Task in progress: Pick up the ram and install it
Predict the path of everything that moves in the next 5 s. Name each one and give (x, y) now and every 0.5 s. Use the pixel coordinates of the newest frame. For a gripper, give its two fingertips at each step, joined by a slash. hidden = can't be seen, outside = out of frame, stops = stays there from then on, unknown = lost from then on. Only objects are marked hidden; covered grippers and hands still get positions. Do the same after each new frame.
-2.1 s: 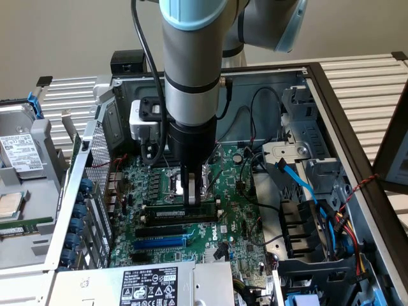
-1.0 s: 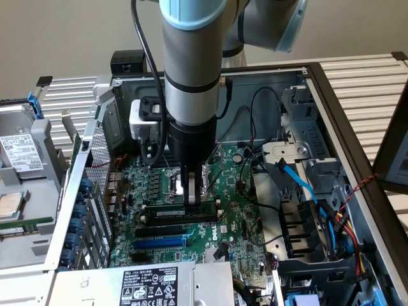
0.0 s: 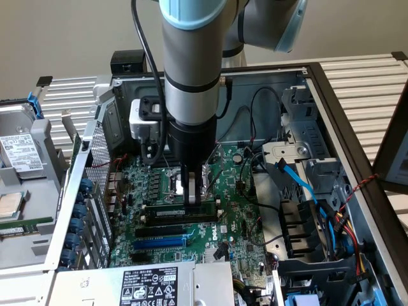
black two-finger gripper: (191, 211)/(191, 208) (191, 211)/(191, 208) (192, 212)/(192, 208) (192, 214)/(192, 206) (192, 215)/(191, 204) (192, 214)/(191, 202) (192, 212)/(191, 200) (192, 210)/(191, 198) stops

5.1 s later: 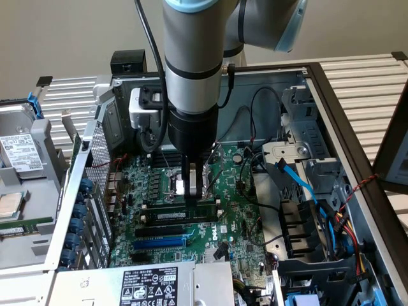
black two-finger gripper: (191, 207)/(191, 195) (191, 204)/(191, 199) (191, 203)/(191, 200) (197, 202)/(197, 200) (203, 203)/(203, 200) (204, 207)/(204, 204) (204, 208)/(204, 205) (201, 208)/(201, 205) (194, 206)/(194, 203) (182, 207)/(182, 204) (174, 207)/(174, 205)

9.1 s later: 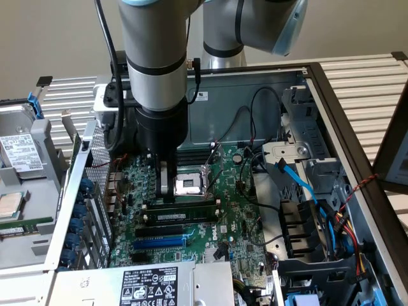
black two-finger gripper: (169, 203)/(169, 200) (172, 203)/(172, 200) (176, 203)/(176, 200) (178, 203)/(178, 200) (179, 203)/(179, 200) (179, 203)/(179, 200) (180, 202)/(180, 200) (180, 201)/(181, 200) (181, 201)/(182, 200) stops

